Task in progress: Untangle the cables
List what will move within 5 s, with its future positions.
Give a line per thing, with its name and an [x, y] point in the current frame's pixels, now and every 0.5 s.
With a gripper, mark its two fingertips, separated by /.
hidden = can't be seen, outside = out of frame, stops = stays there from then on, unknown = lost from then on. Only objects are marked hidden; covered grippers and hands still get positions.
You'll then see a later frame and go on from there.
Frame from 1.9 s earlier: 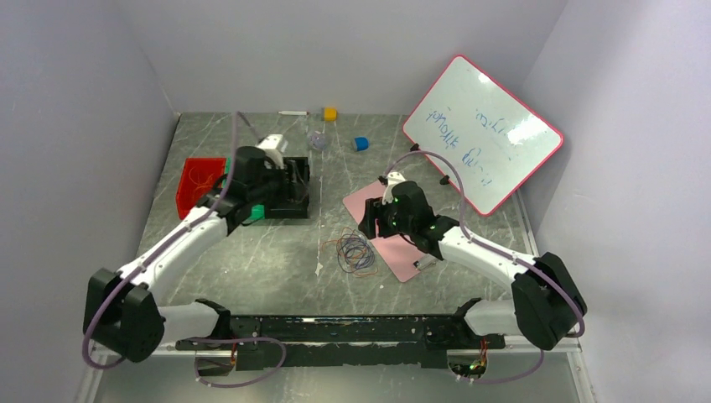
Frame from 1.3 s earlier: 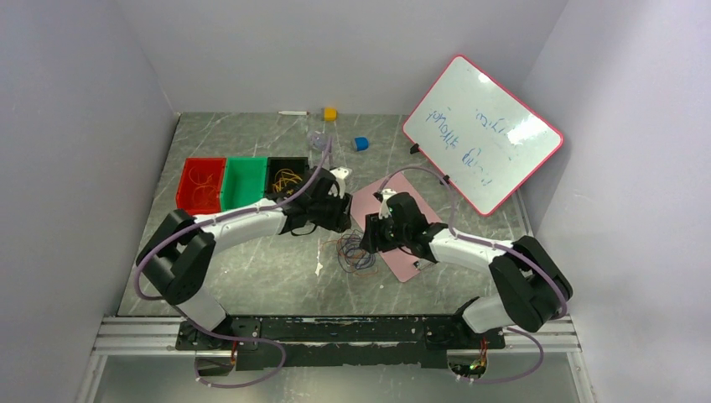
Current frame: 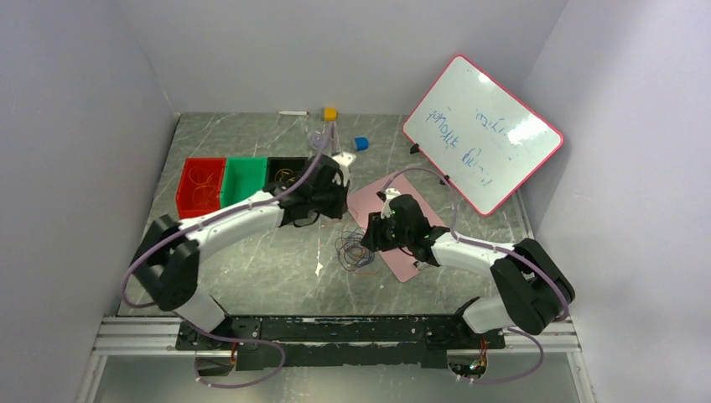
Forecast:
orange cable: [353, 249] [349, 201] [331, 150] [297, 130] [261, 139] [222, 157] [198, 169] [196, 176] [200, 184] [202, 189] [202, 189]
robot's left gripper: [347, 209]/[348, 209] [339, 148]/[339, 148] [309, 80]/[310, 80] [284, 63]/[285, 64] [252, 85]/[252, 85] [202, 100]/[202, 100] [167, 109]/[167, 109] [167, 123]/[167, 123] [182, 140]/[182, 140] [199, 165]/[199, 165] [207, 187]/[208, 187]
robot's right gripper: [362, 242]/[370, 240] [360, 237]/[365, 236] [359, 238]/[367, 237] [355, 229]/[368, 226] [355, 223]/[368, 218] stops

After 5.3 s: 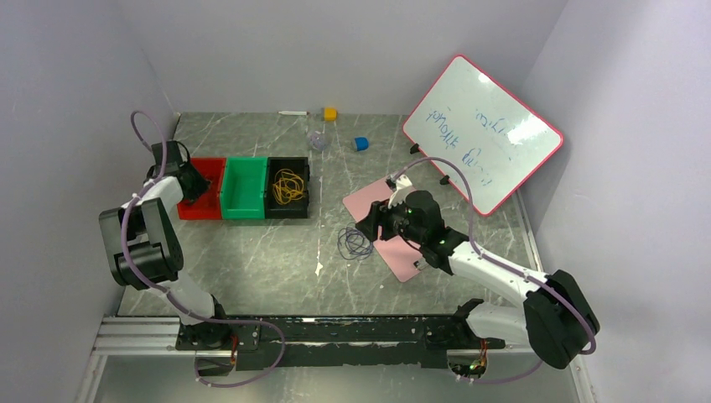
dark purple cable: [355, 243] [355, 243] [355, 243] [355, 243] [355, 243] [355, 243] [355, 243] [360, 235] [366, 224] [372, 213] [379, 202]
dark purple cable: [355, 243] [355, 243] [355, 243] [355, 243] [355, 243] [355, 243] [355, 243] [359, 238] [364, 232] [369, 224] [372, 216]
robot's left gripper: [209, 189]/[209, 189] [202, 186]/[211, 179] [187, 167]/[202, 158] [199, 163]/[221, 155] [297, 190]/[314, 191] [332, 215]/[348, 217] [337, 226]/[353, 229] [340, 230]/[357, 234] [347, 228]/[360, 231] [354, 226]/[362, 228] [362, 219]/[366, 220]
robot's right gripper: [357, 224]/[370, 218] [359, 222]/[373, 216] [366, 214]/[382, 209] [371, 206]/[388, 203] [374, 219]/[390, 218] [371, 221]/[380, 221] [371, 225]/[374, 225] [370, 221]/[370, 221] [374, 195]/[374, 195] [387, 171]/[387, 171] [398, 154]/[398, 154]

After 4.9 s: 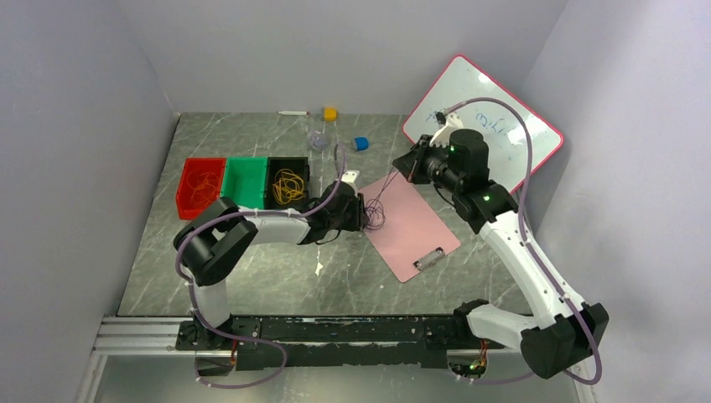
dark purple cable: [378, 204] [385, 197] [400, 181] [446, 137] [428, 143] [404, 149] [416, 150] [418, 149] [426, 148] [445, 145] [446, 145]
dark purple cable: [372, 217] [374, 214] [373, 217] [377, 222] [384, 226] [384, 226] [384, 226] [384, 228] [383, 229] [376, 231] [383, 228]
robot's left gripper: [360, 221]/[367, 222] [360, 218]/[367, 219] [350, 227]/[360, 229] [345, 231]/[348, 231] [329, 232]/[342, 235] [324, 191]/[345, 201] [366, 195]/[385, 208] [392, 205]/[409, 217] [389, 231]/[392, 233] [355, 243]/[355, 243] [349, 225]/[366, 235]
robot's right gripper: [396, 160]/[396, 160] [407, 149]/[407, 149] [444, 120]/[444, 120] [494, 87]/[494, 87] [463, 88]/[463, 88] [434, 94]/[434, 94] [451, 91]/[451, 91] [452, 95]/[452, 95] [463, 95]/[463, 95] [508, 85]/[508, 85] [506, 85]/[506, 85]

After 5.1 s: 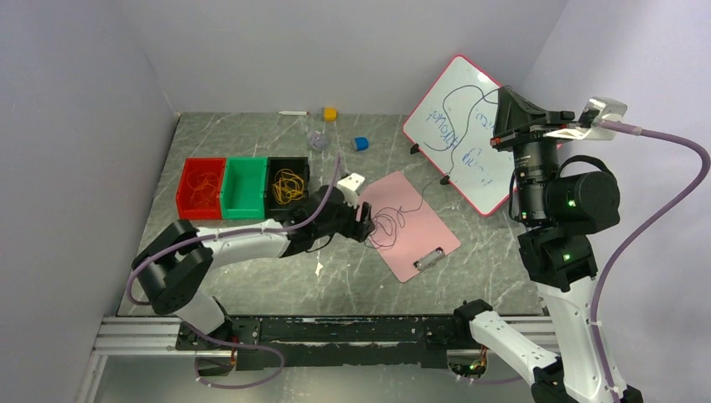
dark purple cable: [447, 145] [447, 146] [456, 151] [468, 159] [511, 126] [462, 135] [416, 145] [372, 184] [350, 179] [352, 190] [327, 183]
dark purple cable: [384, 227] [384, 229] [362, 241] [332, 258] [325, 262] stops
robot's left gripper: [357, 215]/[375, 226] [376, 213]/[389, 222] [365, 221]/[366, 221] [326, 248]/[326, 248] [317, 252]/[317, 252] [320, 226]/[337, 233] [312, 199]/[335, 210] [312, 151]/[340, 169] [333, 145]/[357, 170] [346, 149]/[360, 166] [352, 155]/[352, 155]
robot's right gripper: [503, 86]/[503, 86] [499, 89]/[499, 89] [513, 91]/[513, 91] [567, 98]/[567, 98] [583, 98]/[583, 98] [516, 88]/[516, 88] [416, 104]/[416, 104] [376, 134]/[376, 134] [361, 138]/[361, 138] [355, 146]/[355, 146] [354, 145]/[359, 143]

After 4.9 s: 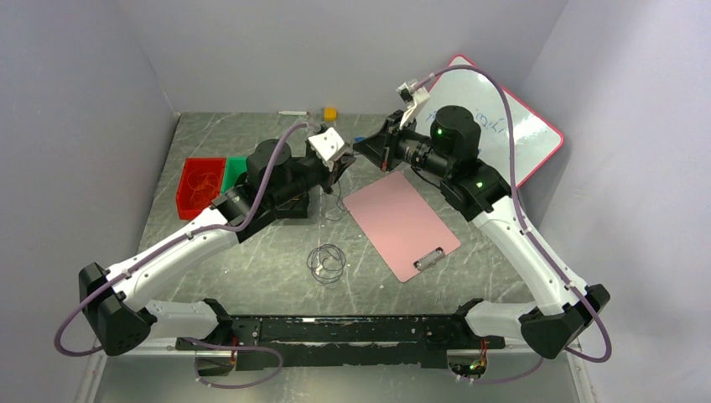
dark purple cable: [337, 194] [296, 151] [256, 169] [225, 169] [232, 180] [239, 183] [246, 186] stops
robot's left gripper: [354, 156]/[355, 157] [302, 129]/[302, 129] [233, 113]/[233, 113] [215, 116]/[215, 116] [225, 138]/[225, 138] [227, 136]/[228, 136] [246, 154]/[249, 154] [246, 162]/[250, 162] [243, 172]/[255, 169] [234, 167]/[253, 161] [243, 162]/[257, 159]
robot's right gripper: [354, 145]/[355, 144] [360, 149]/[374, 142] [360, 152]/[375, 144] [362, 152]/[377, 143] [361, 158]/[376, 149] [359, 162]/[374, 154] [359, 164]/[374, 156] stops

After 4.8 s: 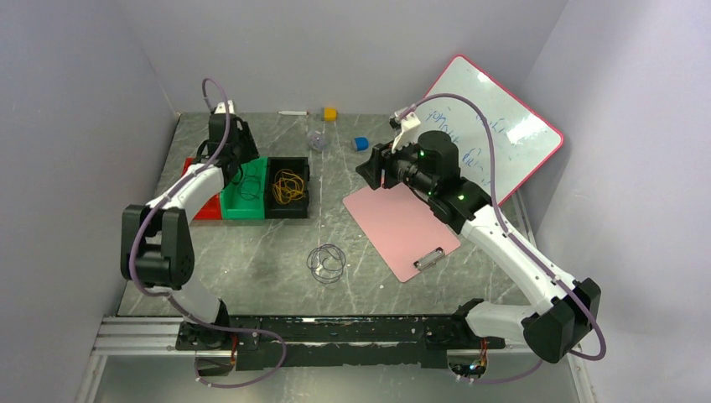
dark purple cable: [327, 263] [327, 263] [327, 263] [327, 263] [327, 263] [327, 263] [327, 263] [327, 262] [330, 251] [333, 241] [338, 239]
robot's left gripper: [239, 152]/[254, 149] [246, 171]/[257, 168] [249, 177]/[253, 176] [239, 170]/[255, 165] [287, 195]/[303, 194] [315, 249]/[331, 251] [309, 264]/[324, 266] [310, 258]/[321, 260] [316, 247]/[316, 247] [317, 234]/[317, 235] [327, 234]/[328, 234]
robot's right gripper: [357, 168]/[371, 160] [358, 167]/[373, 160] [358, 168]/[373, 161] [359, 172]/[373, 165] [353, 208]/[365, 203] [344, 250]/[357, 246] [343, 246]/[356, 243] [343, 246]/[356, 242] [343, 244]/[356, 241] [339, 236]/[353, 231] [343, 238]/[353, 236]

